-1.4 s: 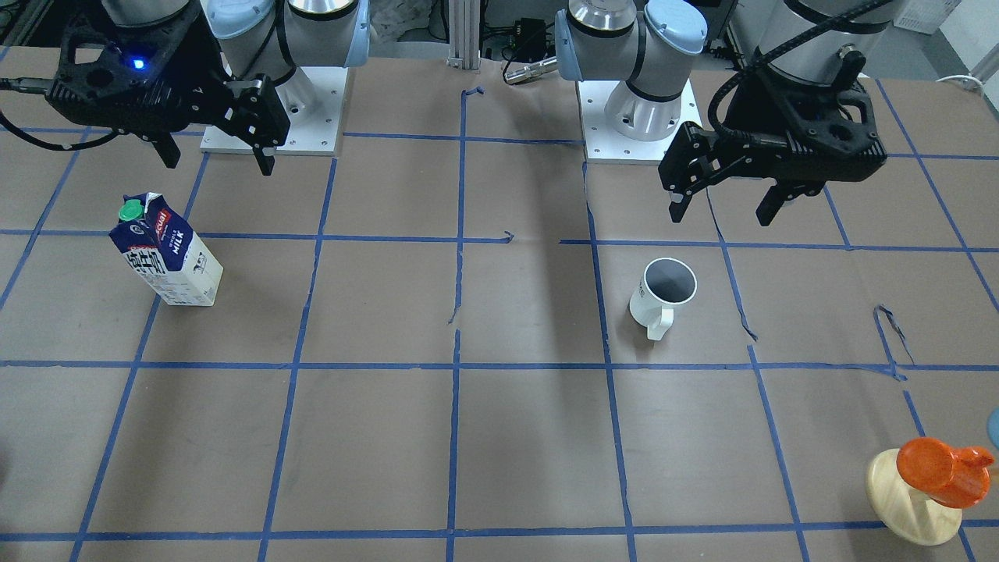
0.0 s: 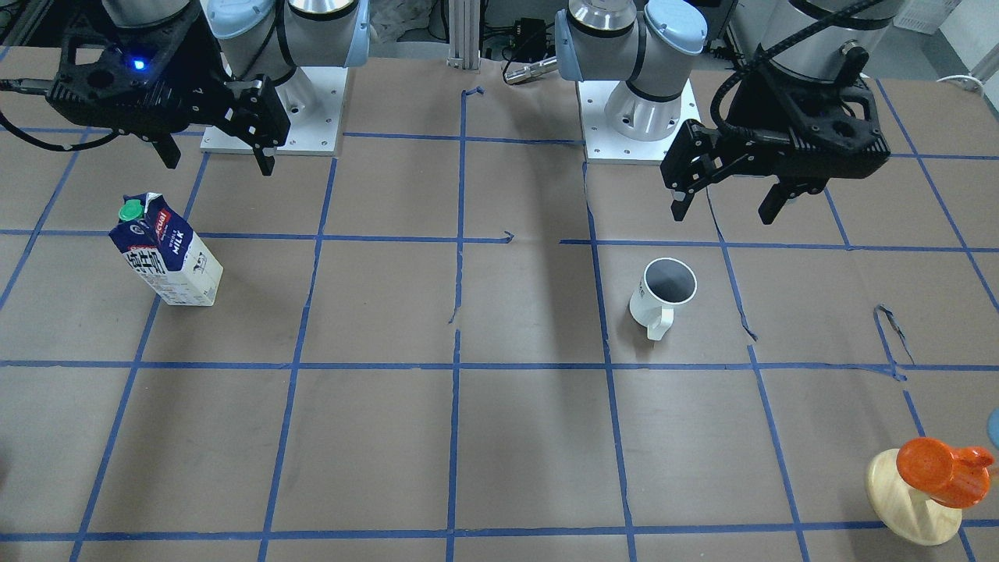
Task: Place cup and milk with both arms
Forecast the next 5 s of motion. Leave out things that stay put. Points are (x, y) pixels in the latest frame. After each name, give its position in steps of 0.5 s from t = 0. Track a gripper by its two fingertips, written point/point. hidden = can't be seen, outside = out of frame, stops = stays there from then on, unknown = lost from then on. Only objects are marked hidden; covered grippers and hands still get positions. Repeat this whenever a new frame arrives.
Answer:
white mug: (663, 297) (663, 297) (663, 297) (663, 297) (663, 297) (663, 297) (663, 297) (663, 297) (662, 297) (606, 289) (546, 280)
robot's left gripper: (760, 218)/(680, 216) (760, 218)/(680, 216) (759, 218)/(680, 216) (759, 218)/(680, 216) (772, 224)/(696, 222) (761, 249)/(698, 250) (746, 269)/(691, 271) (728, 278)/(678, 279) (700, 288)/(679, 288) (674, 289)/(672, 289) (606, 281)/(604, 281)
robot's right gripper: (266, 168)/(179, 162) (265, 169)/(179, 162) (265, 169)/(179, 162) (265, 169)/(180, 163) (266, 170)/(180, 163) (266, 169)/(180, 163) (263, 171)/(177, 164) (261, 172)/(175, 166) (230, 179)/(143, 175) (221, 177)/(134, 174) (223, 174)/(135, 171)

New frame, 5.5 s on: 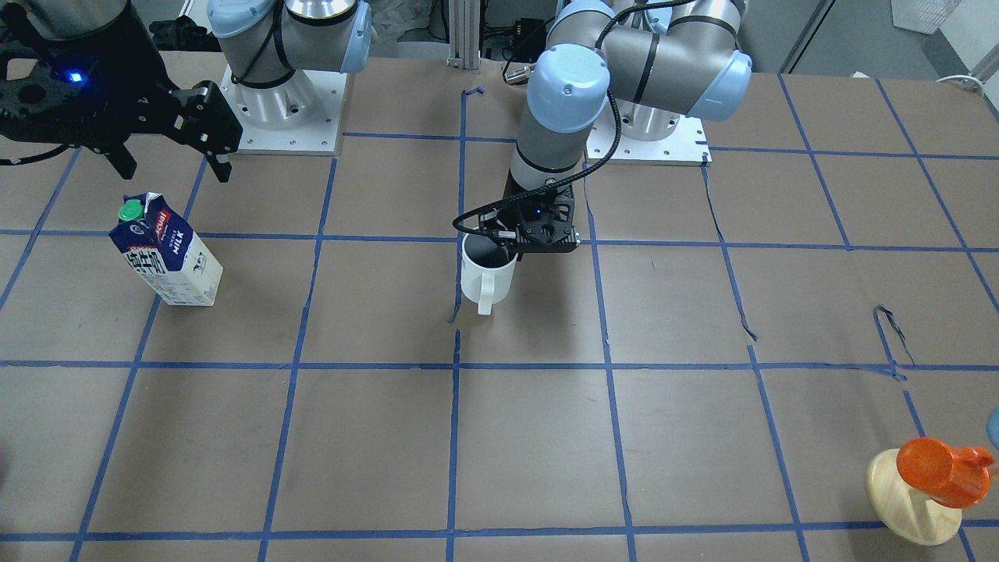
white mug: (489, 272) (472, 263) stops
blue and white milk carton: (167, 251) (167, 251) (167, 251) (167, 251) (167, 251) (166, 252) (164, 253) (162, 254) (173, 255) (199, 256) (256, 255)
robot's left gripper: (515, 256)/(513, 256) (492, 243)/(489, 244) (493, 244)/(485, 245) (519, 246)/(475, 247) (659, 260)/(597, 256) (774, 225)/(702, 220) (768, 223)/(692, 221) (764, 218)/(690, 218) stops
robot's right gripper: (223, 175)/(136, 172) (224, 176)/(137, 173) (222, 180)/(135, 177) (184, 188)/(100, 188) (150, 199)/(77, 197) (167, 211)/(104, 209) (188, 224)/(131, 223) (174, 228)/(139, 227) (157, 228)/(127, 227) (188, 223)/(157, 224) (280, 221)/(250, 224)

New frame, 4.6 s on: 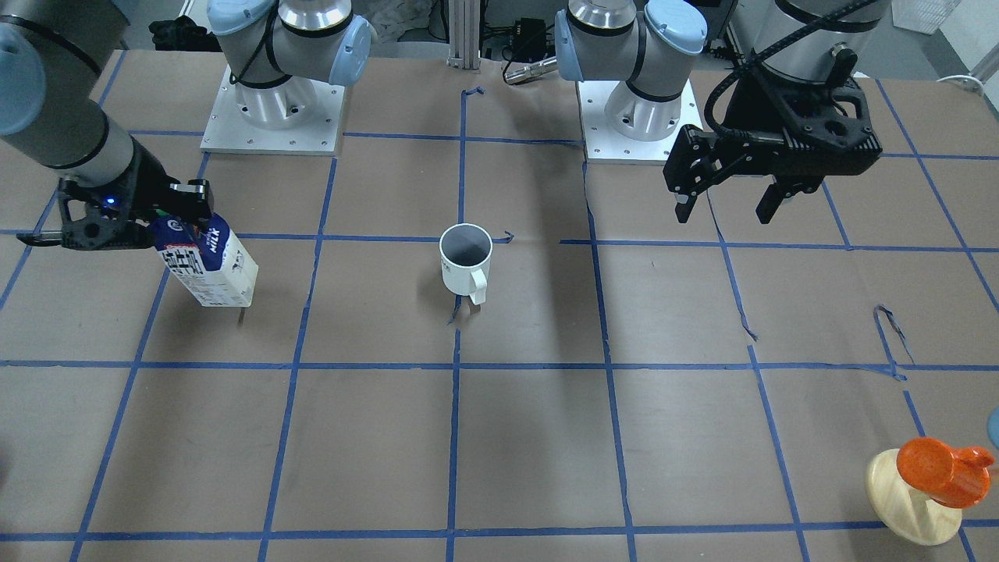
blue and white milk carton: (204, 256) (272, 254) (339, 253) (398, 251) stops
robot's right gripper: (208, 223)/(177, 224) (300, 220)/(270, 222) (374, 217)/(345, 218) (412, 219)/(383, 220) (417, 218)/(386, 219) (428, 216)/(370, 217) (404, 196)/(331, 196) (338, 165)/(253, 167) (270, 161)/(184, 160) (269, 163)/(183, 161) (259, 167)/(172, 164)

